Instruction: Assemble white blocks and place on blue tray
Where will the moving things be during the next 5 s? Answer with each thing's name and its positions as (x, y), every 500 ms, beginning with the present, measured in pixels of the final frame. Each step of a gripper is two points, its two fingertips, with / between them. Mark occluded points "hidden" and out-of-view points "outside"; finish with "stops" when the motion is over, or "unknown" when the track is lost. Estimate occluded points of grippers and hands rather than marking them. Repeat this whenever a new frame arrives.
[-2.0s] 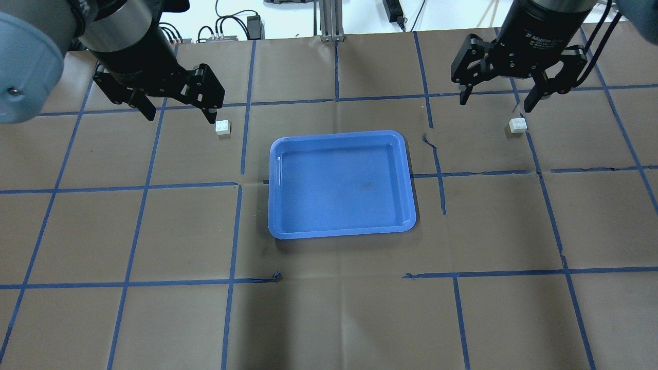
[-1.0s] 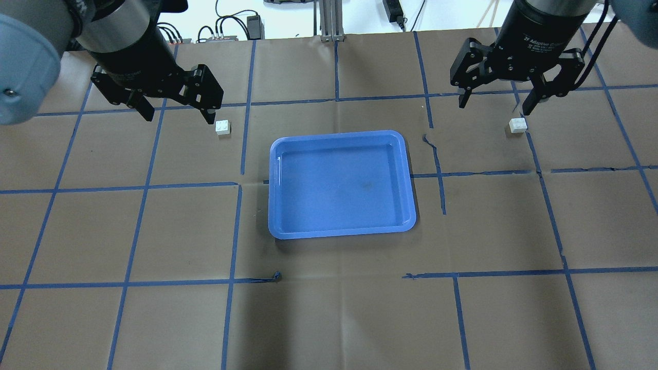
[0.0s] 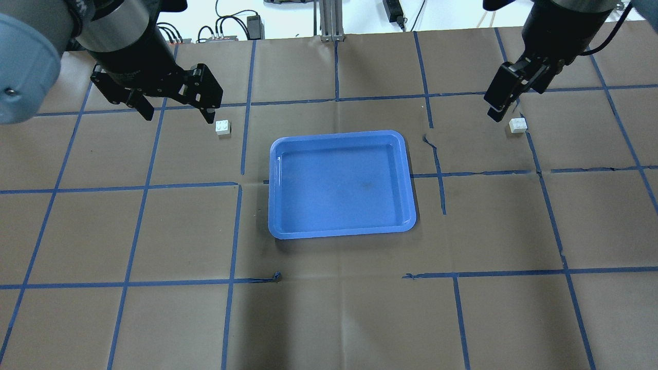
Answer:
small white block: (517, 125) (517, 125) (517, 125) (517, 125) (517, 125) (517, 126) (517, 128) (517, 129) (518, 130) (519, 130) (527, 111)
robot's right gripper: (492, 117)/(533, 93) (539, 118)/(552, 83) (586, 110)/(577, 73) (580, 112)/(567, 77) (549, 119)/(539, 87) (534, 136)/(525, 106) (530, 149)/(521, 120) (527, 151)/(518, 123) (520, 142)/(516, 126) (521, 136)/(518, 124) (528, 119)/(525, 107)

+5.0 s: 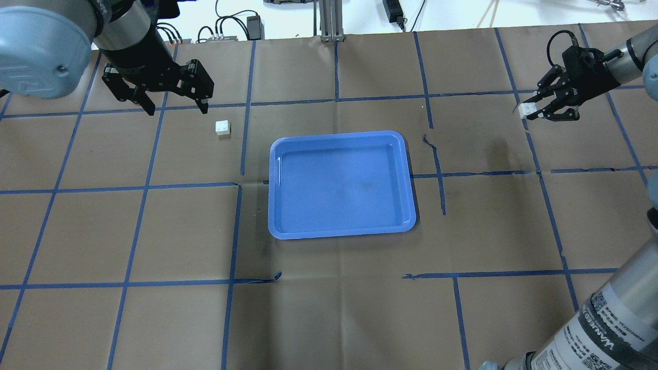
small white block: (223, 128) (223, 128) (223, 128) (224, 127) (226, 122) (260, 129) (304, 153) hidden hidden hidden hidden
small white block: (527, 110) (513, 106) (495, 129) (485, 141) (483, 143) stops
robot's left gripper: (156, 110)/(205, 108) (185, 108)/(223, 105) (198, 116)/(230, 113) (205, 125)/(231, 123) (215, 125)/(227, 124) (256, 123)/(268, 126) (313, 153)/(321, 163) (331, 179)/(332, 191) (337, 185)/(337, 197) (338, 188)/(339, 201) (335, 166)/(339, 200)
robot's right gripper: (528, 118)/(525, 106) (515, 115)/(511, 101) (495, 140)/(491, 126) (485, 149)/(482, 135) (483, 152)/(480, 137) stops

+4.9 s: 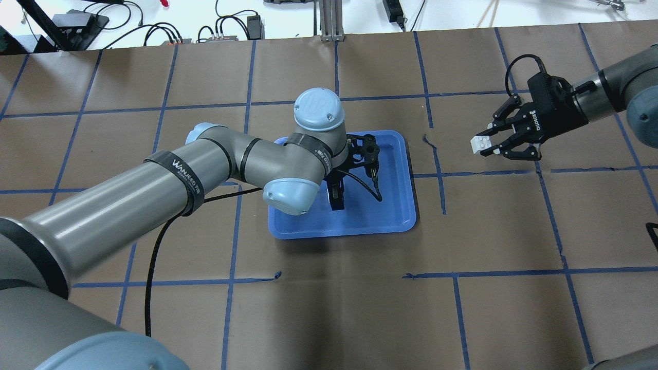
small white block: (480, 144) (476, 143) (447, 141) (418, 155) (390, 168) (362, 182) (354, 188) (350, 190) stops
robot's left gripper: (336, 174)/(339, 202) (325, 154)/(330, 189) (294, 141)/(304, 178) (244, 131)/(276, 160) (210, 125)/(259, 137) (197, 127)/(250, 128) stops
robot's right gripper: (481, 153)/(478, 139) (477, 152)/(474, 138) (448, 150)/(446, 136) (400, 165)/(399, 151) (368, 180)/(368, 167) (359, 191)/(360, 178) (354, 196)/(354, 183) (350, 197)/(351, 185) stops

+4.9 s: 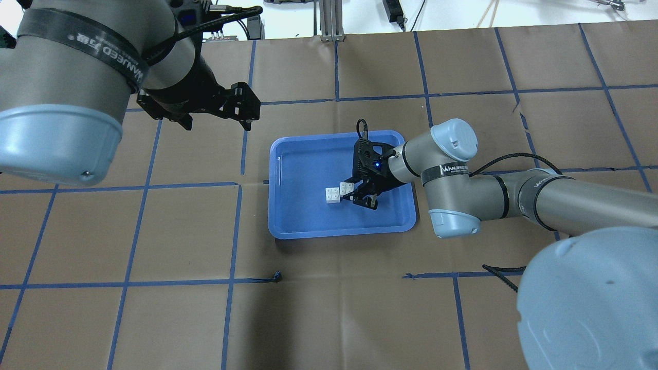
robot's left gripper: (194, 125)/(247, 125) (193, 125)/(247, 124) (189, 128)/(243, 128) (168, 126)/(223, 124) stops
robot's right gripper: (346, 197)/(347, 184) (345, 198)/(346, 185) (343, 200)/(344, 187) (343, 200)/(344, 187) (343, 201)/(344, 187) (343, 200)/(344, 186) (344, 204)/(347, 178) (353, 197)/(359, 164) (378, 186)/(389, 154) (404, 160)/(432, 137) (451, 124)/(500, 115)

